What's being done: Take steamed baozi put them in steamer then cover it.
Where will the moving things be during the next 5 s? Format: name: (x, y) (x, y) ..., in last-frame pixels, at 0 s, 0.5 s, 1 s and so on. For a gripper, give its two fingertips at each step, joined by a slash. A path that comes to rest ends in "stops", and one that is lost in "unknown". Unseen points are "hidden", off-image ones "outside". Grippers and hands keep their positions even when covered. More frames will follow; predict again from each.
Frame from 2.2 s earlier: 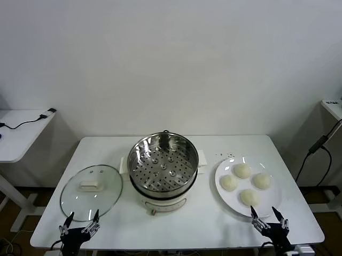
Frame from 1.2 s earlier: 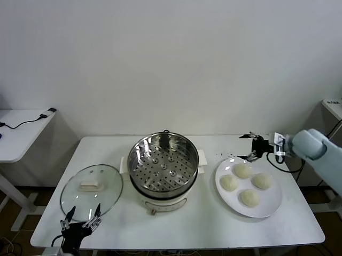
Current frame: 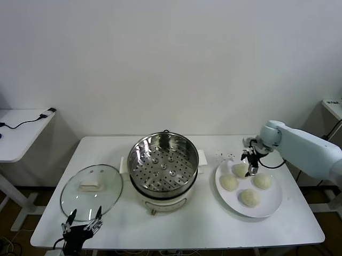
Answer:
white baozi: (242, 171) (242, 170) (236, 158) (194, 141) (167, 146) (164, 150) stops
robot's right gripper: (242, 161)/(245, 177) (243, 164)/(245, 177) (232, 141)/(236, 155) (168, 133)/(183, 143) (158, 147)/(175, 150) (155, 151)/(170, 154) (158, 139)/(177, 144) (217, 133)/(230, 150) (240, 166)/(246, 184) (234, 171)/(237, 189) (230, 174)/(231, 188)

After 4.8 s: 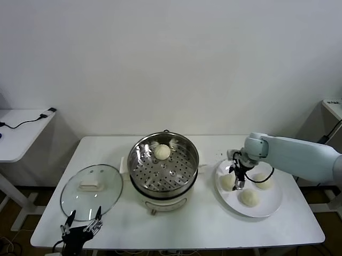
white baozi: (229, 182) (226, 178) (207, 142) (162, 146) (149, 158) (146, 165) stops
white baozi: (250, 197) (250, 197) (250, 197) (250, 197) (250, 197) (250, 197) (250, 197) (250, 197) (250, 197) (249, 197) (241, 179)
robot's right gripper: (231, 174)/(234, 190) (228, 169)/(230, 182) (201, 131)/(202, 145) (157, 143)/(158, 158) (150, 156)/(150, 170) (152, 149)/(153, 169) (209, 142)/(215, 161) (246, 174)/(253, 194) (249, 185)/(256, 204) (249, 188)/(254, 206) (247, 175)/(253, 191)

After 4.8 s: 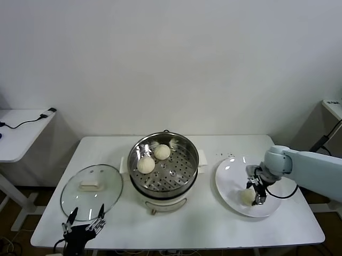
white baozi: (249, 197) (231, 158) (194, 154) (169, 174) (165, 182) stops
white baozi: hidden (262, 181) (262, 181) (262, 181) (262, 181) (262, 181) (262, 181) (262, 181) (262, 181) (250, 158) (229, 155)
robot's right gripper: (249, 188)/(254, 204) (233, 144)/(241, 160) (173, 150)/(190, 160) (158, 177)/(177, 179) (155, 169)/(177, 172) (220, 132)/(237, 146) (260, 157)/(271, 174) (264, 170)/(270, 188) (262, 174)/(267, 187) (248, 150)/(252, 163) (196, 129)/(199, 145)

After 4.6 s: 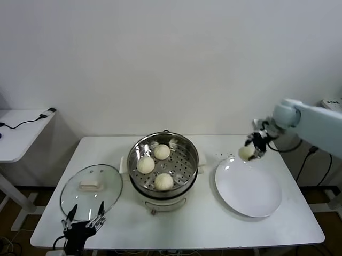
white baozi: (247, 153) (225, 156) (203, 159) (181, 162) stops
robot's left gripper: (77, 205)/(103, 201) (78, 203)/(104, 200) (74, 204)/(100, 200) (73, 204)/(99, 200) (74, 202)/(100, 199) (73, 191)/(99, 189) (73, 178)/(100, 178) (65, 174)/(93, 176) (66, 177)/(86, 186) (77, 182)/(86, 194) (79, 177)/(85, 188)
robot's right gripper: (239, 140)/(243, 154) (189, 135)/(193, 150) (183, 154)/(187, 169) (182, 154)/(185, 170) (176, 135)/(178, 154) (197, 89)/(186, 106) (250, 102)/(233, 112) (262, 167)/(244, 171) (269, 205)/(249, 206) (272, 197)/(251, 196) (268, 199)/(248, 199)

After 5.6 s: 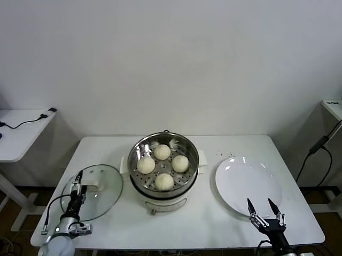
glass lid with white handle: (91, 193) (91, 193) (83, 190) (90, 166) (112, 151) (150, 153) (166, 157) (165, 160) (164, 162) stops
robot's left gripper: (81, 171)/(86, 182) (85, 175)/(87, 180) (78, 174)/(79, 175) (58, 142)/(59, 143) (103, 132)/(104, 134) (142, 132)/(143, 134) (158, 138)/(159, 139) (158, 140)/(158, 142) (156, 142)/(157, 144) (157, 143)/(157, 145) (158, 139)/(161, 150)

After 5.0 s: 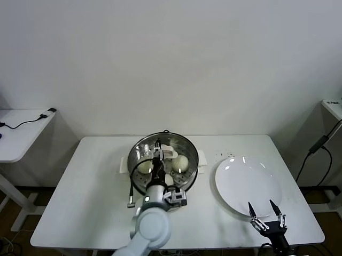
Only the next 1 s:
robot's left gripper: (158, 139)/(161, 150) (146, 138)/(157, 153) (86, 154)/(111, 161)

